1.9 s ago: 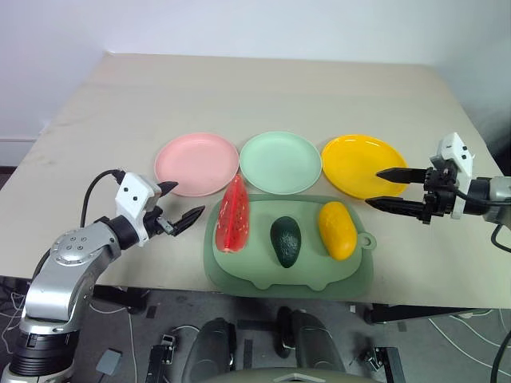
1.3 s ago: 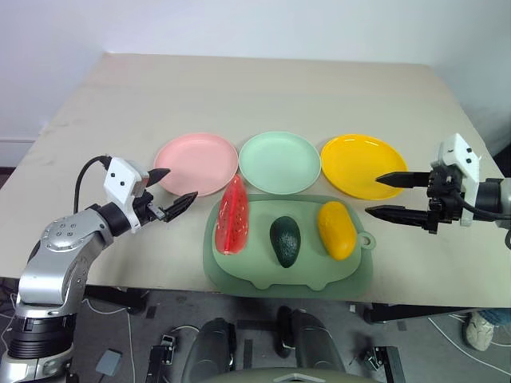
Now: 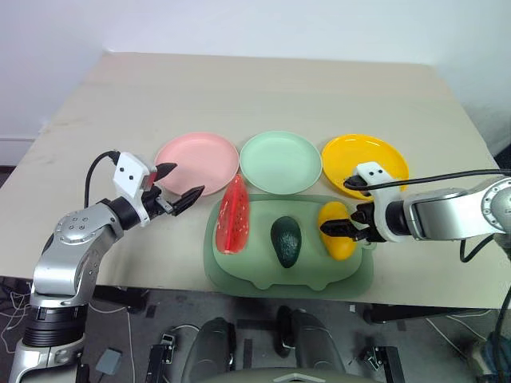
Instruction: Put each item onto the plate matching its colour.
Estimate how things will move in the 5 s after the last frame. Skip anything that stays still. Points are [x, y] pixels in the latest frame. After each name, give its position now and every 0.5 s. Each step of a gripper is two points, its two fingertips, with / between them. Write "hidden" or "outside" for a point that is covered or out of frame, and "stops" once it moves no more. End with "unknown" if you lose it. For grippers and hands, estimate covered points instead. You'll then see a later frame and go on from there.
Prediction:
yellow mango: [337, 230] [338, 204] [357, 176] [368, 168] [367, 169] [367, 169] [367, 169] [367, 169] [367, 169] [365, 169] [363, 170]
dark green avocado: [285, 241] [285, 241] [285, 241] [285, 241] [285, 241] [285, 241] [282, 242] [282, 241] [287, 175] [288, 156] [287, 153]
left gripper: [177, 164]/[205, 187] [178, 161]/[206, 184] [179, 157]/[207, 181] [179, 157]/[206, 182] [183, 156]/[210, 181] [196, 167]/[219, 195] [210, 182]/[229, 213] [210, 188]/[229, 219] [183, 177]/[206, 206] [183, 171]/[202, 203] [192, 166]/[205, 203]
right gripper: [345, 214]/[319, 228] [348, 190]/[321, 206] [365, 167]/[343, 183] [382, 150]/[359, 166] [335, 183]/[339, 212] [281, 212]/[307, 240] [265, 228]/[294, 244] [267, 230]/[292, 242] [280, 161]/[299, 177] [286, 125]/[299, 151] [290, 101]/[297, 138]

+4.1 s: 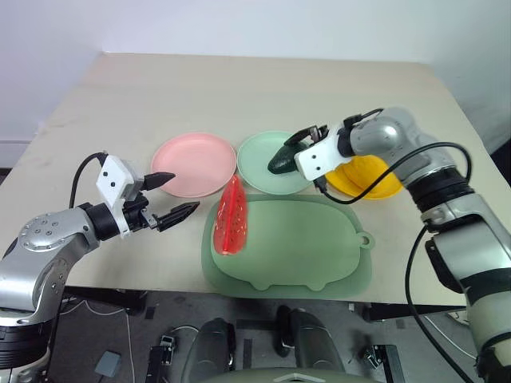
dark green avocado: [288, 158] [288, 155] [287, 152] [291, 153] [296, 156] [299, 158] stops
red watermelon slice: [232, 217] [230, 218] [228, 218] [228, 219] [228, 219] [228, 219] [228, 219] [221, 214] [204, 196] [176, 161] [190, 160]
left gripper: [176, 175]/[200, 203] [185, 170]/[203, 203] [194, 165]/[205, 203] [203, 167]/[218, 198] [208, 170]/[230, 193] [214, 176]/[242, 193] [220, 191]/[248, 208] [209, 205]/[239, 209] [192, 190]/[221, 189] [165, 156]/[191, 151] [176, 153]/[202, 146]
right gripper: [283, 144]/[300, 160] [287, 120]/[298, 148] [291, 96]/[297, 136] [296, 97]/[297, 138] [298, 105]/[296, 146] [299, 111]/[295, 151] [295, 118]/[291, 158] [294, 117]/[290, 157] [294, 115]/[290, 156] [292, 114]/[289, 158] [295, 143]/[291, 185]

